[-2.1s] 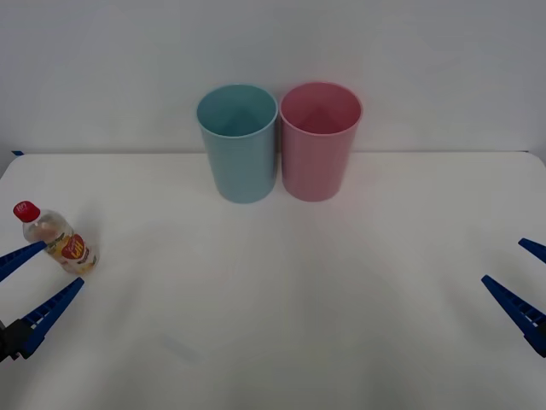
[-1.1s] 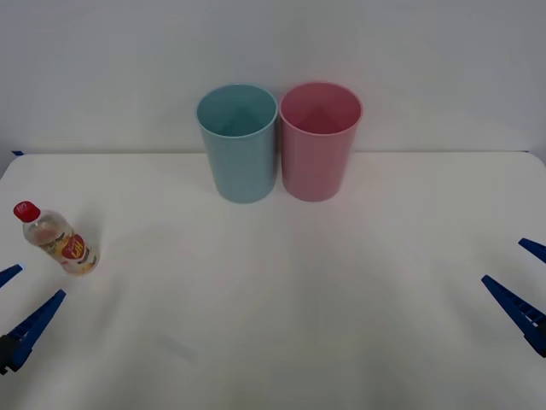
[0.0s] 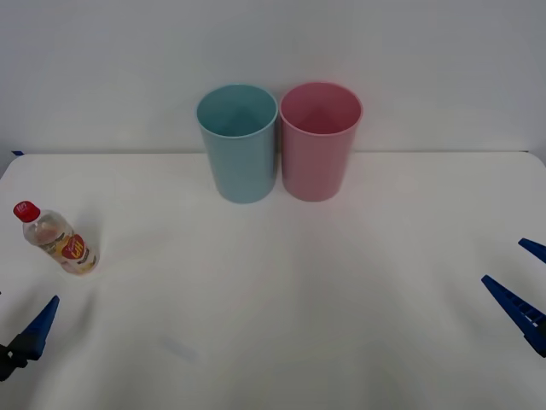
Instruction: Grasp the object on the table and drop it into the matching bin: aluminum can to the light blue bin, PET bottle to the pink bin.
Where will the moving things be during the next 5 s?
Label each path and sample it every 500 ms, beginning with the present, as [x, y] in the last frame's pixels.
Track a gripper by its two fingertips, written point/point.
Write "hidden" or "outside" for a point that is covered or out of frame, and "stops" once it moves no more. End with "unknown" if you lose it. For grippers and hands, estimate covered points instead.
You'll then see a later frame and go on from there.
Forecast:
PET bottle with red cap: [60, 241] [60, 241] [60, 241] [60, 241] [60, 241] [60, 241] [59, 235] [48, 234] [36, 220] [39, 199] [52, 166]
robot's left gripper: [53, 299]/outside [57, 284]/[5, 283] [67, 267]/[18, 266] [79, 252]/[32, 252] [91, 236]/[46, 236] [92, 232]/[54, 232] [78, 233]/[67, 233] [68, 233]/[57, 233] [61, 216]/[50, 215] [64, 194]/[54, 192] [81, 162]/[72, 159]

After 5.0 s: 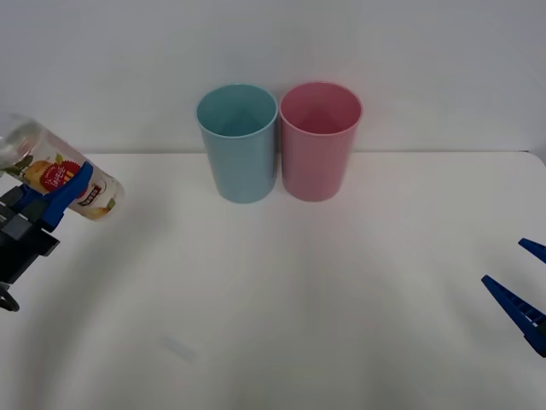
PET bottle with red cap: [52, 166] [93, 121] [166, 72] [232, 44] [276, 32] [321, 21] [331, 53] [316, 143] stops
robot's left gripper: [81, 162]/[72, 159] [120, 124]/[110, 118] [198, 78]/[188, 72] [262, 47]/[252, 42] [310, 27]/[299, 22] [347, 19]/[335, 13] [356, 24]/[337, 15] [364, 31]/[315, 6] [316, 28]/[269, 9] [238, 42]/[193, 25] [142, 84]/[99, 63]

